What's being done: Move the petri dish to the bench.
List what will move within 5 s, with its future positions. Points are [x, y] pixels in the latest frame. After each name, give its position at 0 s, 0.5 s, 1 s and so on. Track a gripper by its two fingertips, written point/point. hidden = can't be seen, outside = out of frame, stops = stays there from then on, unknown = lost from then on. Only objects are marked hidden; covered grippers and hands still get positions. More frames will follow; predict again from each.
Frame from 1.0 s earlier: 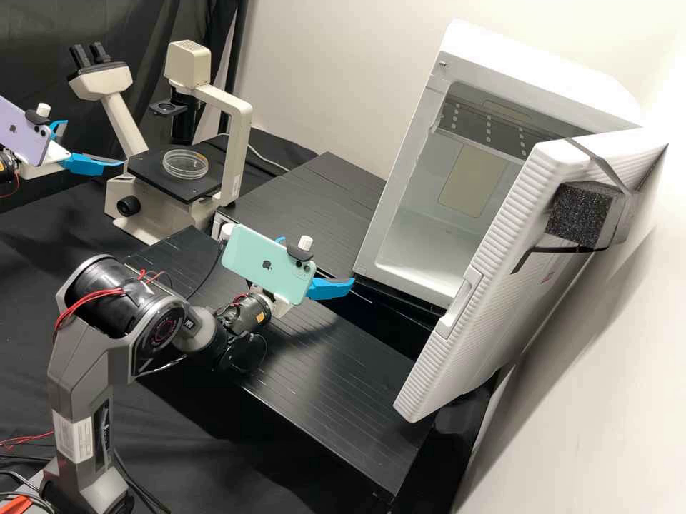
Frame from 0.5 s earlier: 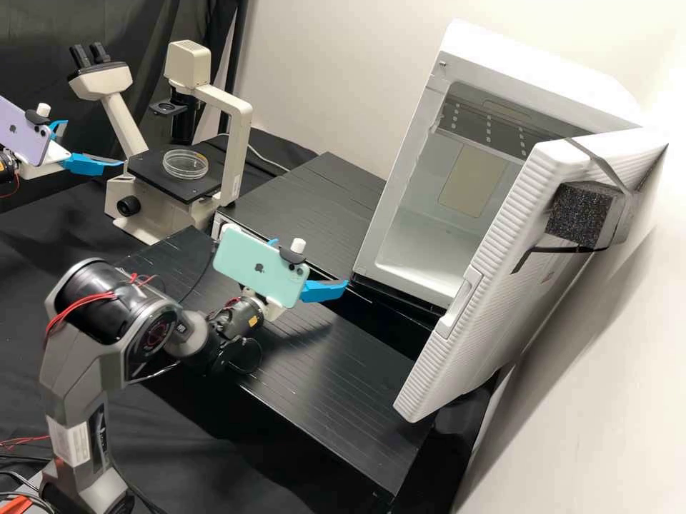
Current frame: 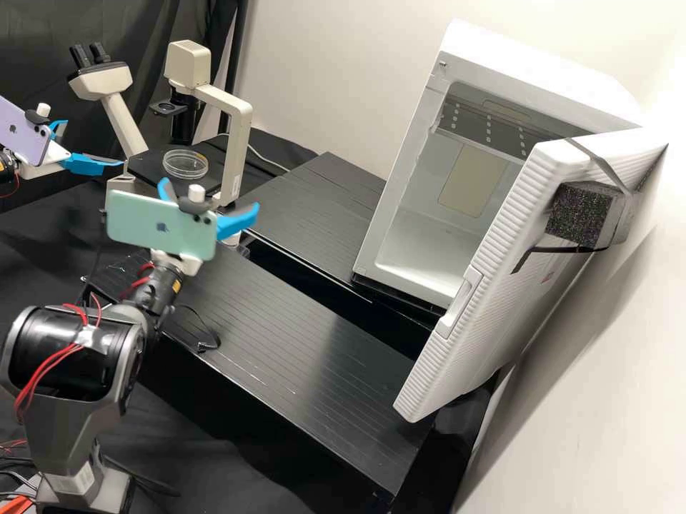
robot's right gripper: [258, 212]/[153, 183] [227, 155]/[123, 132] [219, 154]/[124, 132] [218, 159]/[129, 137] [217, 175]/[133, 149] [213, 177]/[130, 152] [215, 176]/[134, 153] [212, 185]/[133, 160] [199, 183]/[150, 168] stops

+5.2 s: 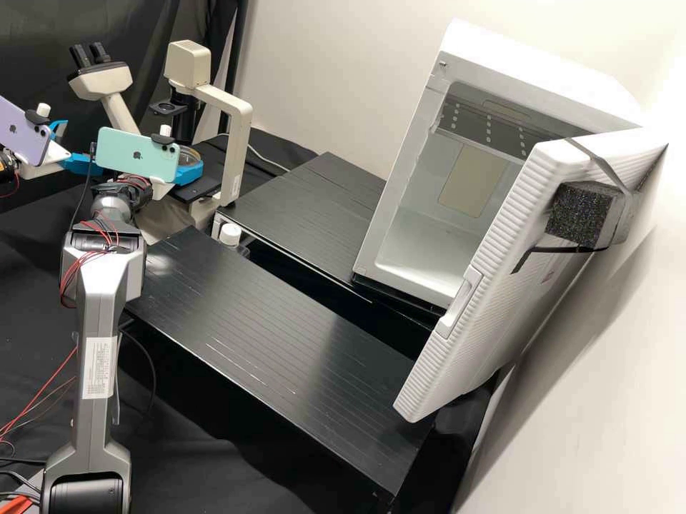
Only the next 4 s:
clear petri dish: [181, 161] [181, 164] [186, 176] [213, 212] [245, 252] [265, 294] [266, 313] stops
robot's right gripper: [198, 184]/[149, 169] [199, 181]/[149, 167] [207, 181]/[154, 168] [243, 183]/[186, 163] [272, 265]/[216, 239] [294, 321]/[242, 284] [298, 342]/[214, 287] [296, 340]/[211, 286] [298, 322]/[210, 262]

